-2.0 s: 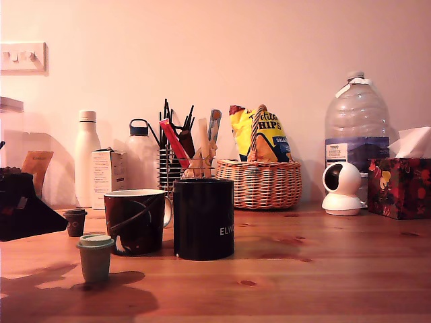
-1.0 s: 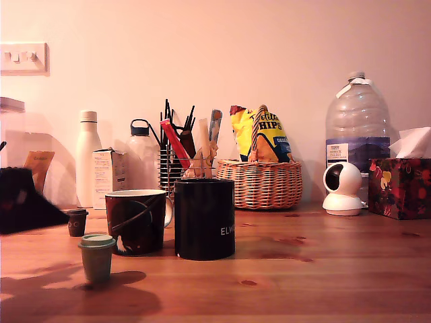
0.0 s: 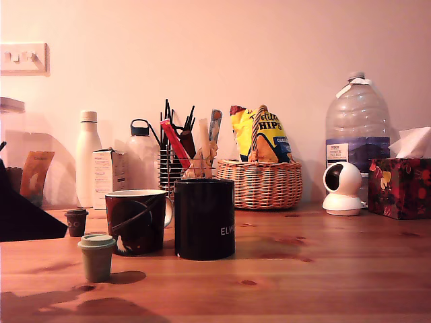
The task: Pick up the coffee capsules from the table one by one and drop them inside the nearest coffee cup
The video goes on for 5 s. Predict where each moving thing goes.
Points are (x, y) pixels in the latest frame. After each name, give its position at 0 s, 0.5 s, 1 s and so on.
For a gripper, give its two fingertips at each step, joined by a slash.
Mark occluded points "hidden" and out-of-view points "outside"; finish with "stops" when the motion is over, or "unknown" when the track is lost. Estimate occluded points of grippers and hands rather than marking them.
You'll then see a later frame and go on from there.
green cup-shaped coffee capsule: (96, 258) (96, 258) (96, 258) (96, 258) (96, 258) (96, 257) (90, 223) (77, 188) (85, 170) (114, 144) (130, 161)
gripper: (45, 234)/(64, 231) (46, 233)/(66, 233) (56, 250)/(76, 253) (81, 261)/(102, 267) (91, 268)/(112, 274) (99, 262)/(109, 265) (96, 231)/(107, 232) (79, 192)/(91, 192) (94, 166)/(106, 164) (121, 162)/(133, 160) (131, 173)/(143, 171)

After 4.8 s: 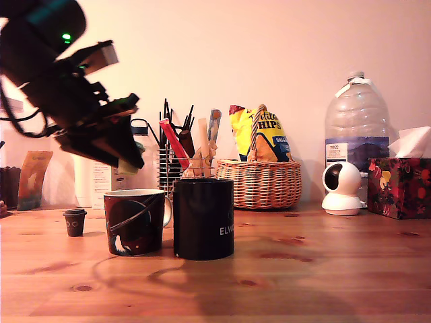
green cup-shaped coffee capsule: (131, 157) (128, 167) (127, 173) hidden hidden hidden hidden hidden hidden hidden hidden
gripper: (129, 168)/(141, 166) (128, 179)/(140, 177) (127, 178)/(143, 176) (117, 180)/(150, 175) (115, 142)/(126, 140) (86, 153)/(87, 153) (54, 178)/(54, 178) (28, 192)/(28, 192) (22, 196)/(30, 195) (15, 197)/(51, 197) (24, 228)/(59, 228)

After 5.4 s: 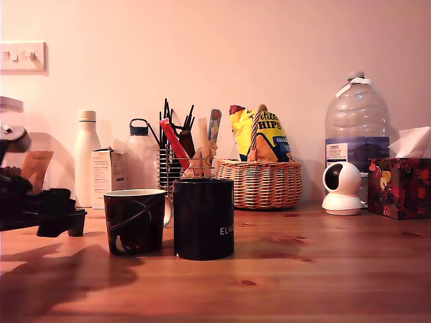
black cup-shaped coffee capsule: (75, 223) (75, 223) (75, 223) (76, 223) (79, 222) (82, 201) (82, 159) (74, 135) (77, 130) (93, 142) (109, 161)
gripper: (40, 221)/(73, 221) (58, 223)/(87, 224) (66, 220)/(95, 221) (69, 225)/(93, 226) (77, 222)/(89, 223) (81, 198)/(93, 199) (87, 148)/(97, 148) (74, 126)/(84, 125) (78, 140)/(89, 137) (83, 152)/(94, 150) (113, 142)/(124, 139)

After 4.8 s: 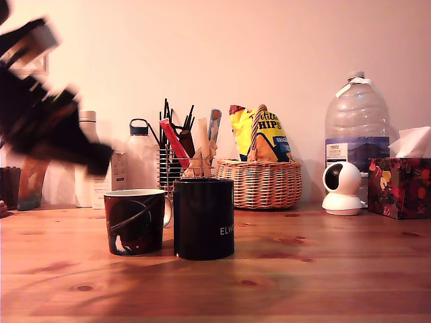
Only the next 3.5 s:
black cup-shaped coffee capsule: (99, 159) (126, 165) (134, 167) hidden hidden hidden hidden hidden
gripper: (101, 154)/(112, 152) (121, 173)/(131, 171) (131, 172)/(142, 170) (129, 177)/(139, 175) (125, 175)/(146, 171) (125, 173)/(140, 170) (104, 147)/(105, 147) (39, 158)/(39, 158)

